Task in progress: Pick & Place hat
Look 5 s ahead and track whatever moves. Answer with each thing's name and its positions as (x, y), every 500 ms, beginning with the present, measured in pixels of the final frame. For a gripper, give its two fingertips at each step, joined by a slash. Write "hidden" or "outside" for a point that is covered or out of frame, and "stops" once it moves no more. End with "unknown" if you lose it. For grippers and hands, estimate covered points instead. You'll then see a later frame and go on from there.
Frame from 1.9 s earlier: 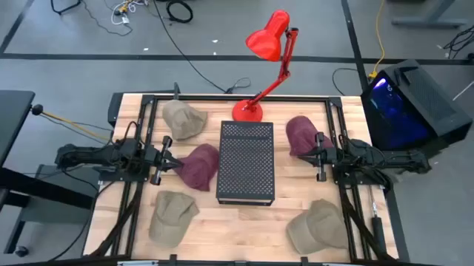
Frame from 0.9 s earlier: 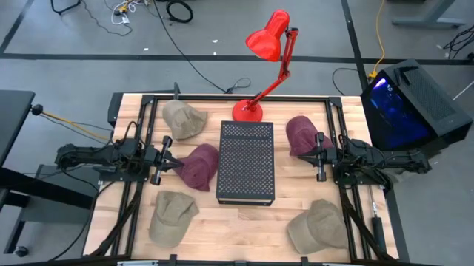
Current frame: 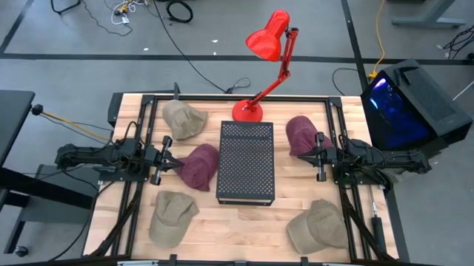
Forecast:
black-handled screwdriver: (377, 223) (377, 223) (377, 223) (377, 223) (377, 223) (377, 223) (392, 233) (407, 243) (416, 249) hidden hidden
robot's right gripper: (298, 157)/(298, 156) (298, 157)/(298, 156) (298, 157)/(298, 156) (301, 156)/(301, 154) (310, 140)/(310, 139) (311, 137)/(311, 136) (314, 135)/(314, 134) (307, 140)/(307, 138) (307, 140)/(307, 139) stops

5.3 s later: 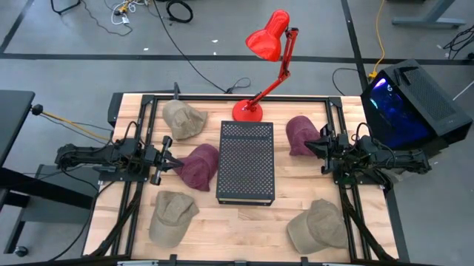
robot's right gripper: (305, 144)/(305, 142) (305, 144)/(305, 142) (305, 142)/(305, 140) (309, 134)/(309, 132) (308, 127)/(308, 126) (306, 127)/(306, 125) (303, 133)/(305, 130) (299, 133)/(303, 125) (303, 126)/(309, 120) (314, 127)/(322, 122) (315, 131)/(322, 126)

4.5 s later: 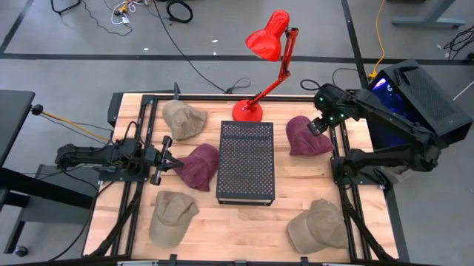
robot's right gripper: (314, 127)/(322, 122) (315, 131)/(322, 126) (316, 143)/(323, 138) (312, 147)/(319, 142) (308, 144)/(315, 139) (308, 143)/(315, 138) (307, 144)/(314, 139) (309, 143)/(312, 141) (310, 142)/(311, 142) stops

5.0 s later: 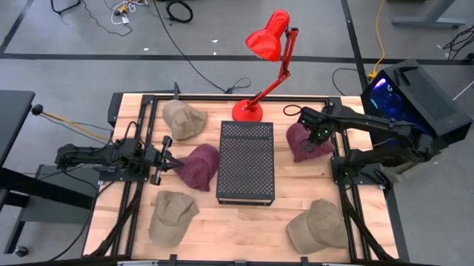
maroon baseball cap: (307, 142) (306, 136) (305, 129) (303, 125) (296, 127) (282, 128) (268, 129) (261, 130) (253, 132) (248, 133) (248, 135)
robot's right gripper: (313, 141)/(313, 141) (316, 138)/(316, 138) (314, 127)/(314, 127) (313, 116)/(313, 116) (306, 117)/(306, 117) (292, 114)/(292, 114) (273, 118)/(273, 118) (261, 120)/(261, 120) (254, 121)/(254, 121) (252, 122)/(252, 122) (252, 127)/(252, 127)

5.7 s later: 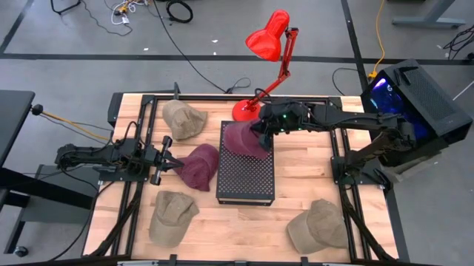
robot's right gripper: (251, 128)/(251, 128) (249, 129)/(249, 129) (248, 133)/(248, 133) (251, 137)/(251, 137) (254, 138)/(254, 138) (254, 139)/(254, 138) (253, 140)/(254, 135) (252, 143)/(255, 133) (253, 142)/(255, 131) (256, 137)/(258, 126) (255, 135)/(257, 124)

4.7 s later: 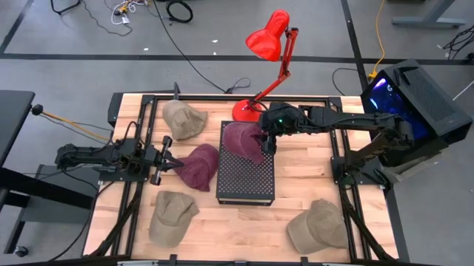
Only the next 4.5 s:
robot's right gripper: (254, 136)/(257, 125) (257, 135)/(259, 124) (265, 136)/(267, 125) (274, 150)/(274, 137) (282, 168)/(279, 155) (293, 194)/(287, 181) (319, 221)/(308, 210) (334, 233)/(322, 222) (340, 237)/(329, 226) (336, 233)/(327, 221)

